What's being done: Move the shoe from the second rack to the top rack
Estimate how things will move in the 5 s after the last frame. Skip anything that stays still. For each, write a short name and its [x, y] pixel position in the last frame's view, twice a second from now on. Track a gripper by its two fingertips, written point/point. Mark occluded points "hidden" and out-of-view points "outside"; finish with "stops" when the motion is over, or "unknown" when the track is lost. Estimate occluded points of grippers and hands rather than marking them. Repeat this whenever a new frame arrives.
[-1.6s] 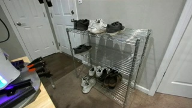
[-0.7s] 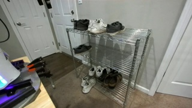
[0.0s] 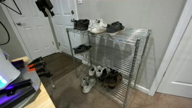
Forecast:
gripper: [53, 16]/[47, 17] [59, 22]/[55, 23] [64, 25]/[60, 25] [65, 26]/[61, 26] [65, 26]/[61, 26] [70, 33]/[65, 33] [77, 38]/[72, 38] [79, 40]/[73, 39] [78, 40]/[73, 39] [78, 40]/[73, 40] [75, 40]/[70, 40]

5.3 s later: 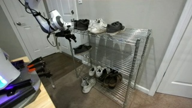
black sneaker with white sole: [82, 49] [82, 49] [82, 49] [82, 49] [82, 50] [81, 50] [81, 50] [82, 48] [83, 47] [85, 47] [88, 47]
gripper: [76, 42]/[71, 42] [79, 47]/[75, 46] [80, 46]/[76, 44] [83, 51]/[79, 49] [82, 53]/[79, 51] [81, 53]/[79, 52] [81, 52]/[80, 52] [82, 49]/[81, 49] [83, 46]/[83, 46] [81, 46]/[81, 46] [82, 45]/[82, 45]

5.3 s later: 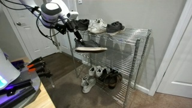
black sneaker with white sole: [90, 47] [95, 43] [99, 39] [100, 36] [101, 33] [102, 29] [103, 26] [105, 24] [105, 24] [106, 24] [112, 17]
gripper: [84, 44]/[84, 45] [85, 43]/[86, 43] [89, 36]/[89, 36] [89, 31]/[90, 31] [88, 31]/[88, 31] [88, 25]/[89, 25] [92, 20]/[93, 20] [93, 23]/[94, 22] [94, 24]/[94, 24] [94, 24]/[94, 24] [99, 17]/[100, 17]

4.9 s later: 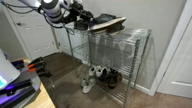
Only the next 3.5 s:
black sneaker with white sole: [107, 23] [126, 2] [131, 1] [128, 9] [127, 19] [125, 25] [123, 28] [122, 30]
gripper: [96, 22]/[96, 22] outside outside [121, 6]/[121, 6] [123, 18]/[123, 18] [122, 23]/[122, 23] [122, 25]/[121, 24] [127, 16]/[125, 13]

